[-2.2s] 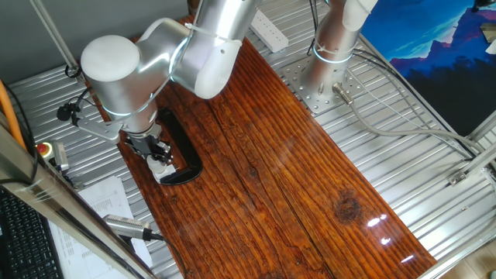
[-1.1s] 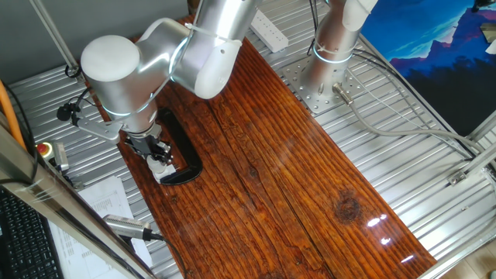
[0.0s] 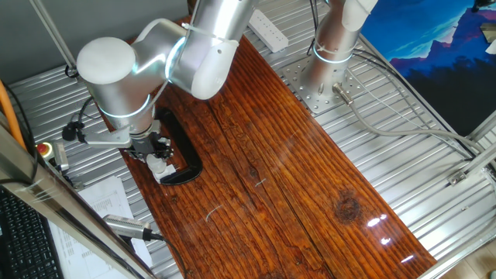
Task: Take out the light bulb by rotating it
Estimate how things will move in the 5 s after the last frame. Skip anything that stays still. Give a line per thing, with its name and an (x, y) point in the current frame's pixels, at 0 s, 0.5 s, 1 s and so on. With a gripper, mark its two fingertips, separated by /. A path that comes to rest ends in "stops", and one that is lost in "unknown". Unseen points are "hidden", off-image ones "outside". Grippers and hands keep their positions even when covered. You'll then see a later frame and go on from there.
gripper: (163, 158)/(148, 159) (163, 157)/(148, 161) (162, 156)/(148, 163) (162, 155)/(150, 164) (161, 155)/(150, 165) (161, 155)/(151, 166) (161, 156)/(151, 167) stops

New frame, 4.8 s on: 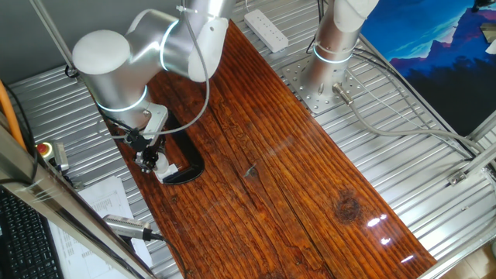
gripper: (160, 154)/(155, 167) (160, 154)/(155, 167) (162, 150)/(152, 171) (163, 150)/(147, 172) (165, 151)/(144, 171) (163, 157)/(140, 173) (161, 156)/(136, 170) (160, 157)/(134, 168) (158, 155)/(130, 163) (157, 155)/(129, 159) (159, 155)/(132, 156)

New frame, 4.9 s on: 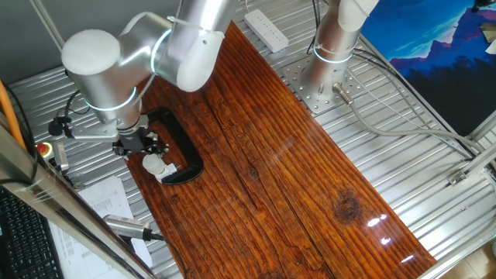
gripper: (160, 155)/(132, 156) (168, 156)/(145, 153) (164, 158)/(145, 155) (163, 160)/(143, 157) (162, 161)/(143, 157) (160, 161)/(145, 158) (161, 161)/(145, 158) (161, 161)/(145, 158) (161, 161)/(145, 158) (161, 161)/(146, 158) (167, 160)/(152, 160)

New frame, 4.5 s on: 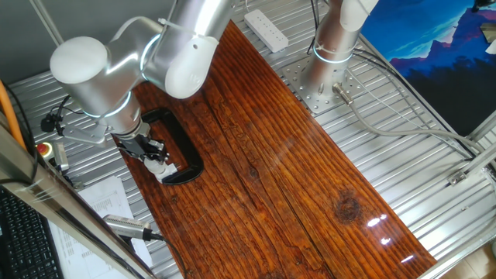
white light bulb: (155, 164) (158, 164) (162, 164) stops
gripper: (161, 161)/(146, 158) (167, 160)/(152, 160) (168, 159)/(153, 163) (168, 157)/(154, 164) (167, 156)/(155, 165) (166, 155)/(156, 166) (165, 155)/(157, 167) stops

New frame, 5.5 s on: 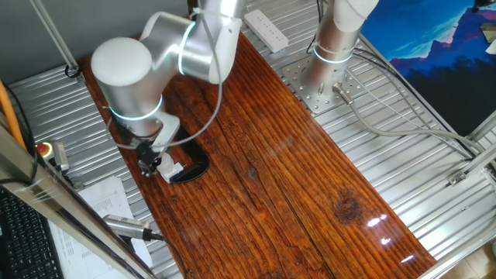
gripper: (166, 153)/(154, 170) (168, 155)/(150, 167) (169, 157)/(149, 163) (169, 155)/(154, 156) (172, 154)/(155, 153) (174, 157)/(150, 154) (171, 159)/(152, 155) (169, 159)/(155, 155) (169, 158)/(154, 157) (170, 158)/(155, 159) (171, 157)/(156, 160)

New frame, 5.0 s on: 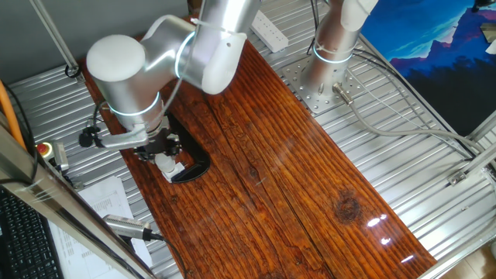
gripper: (171, 157)/(156, 160) (170, 155)/(157, 162) (169, 154)/(158, 164) (168, 153)/(160, 165) (166, 153)/(161, 166) (166, 154)/(159, 167) (168, 149)/(152, 171) (171, 151)/(149, 168) (171, 158)/(150, 162) (171, 161)/(150, 158) (171, 163)/(154, 154)

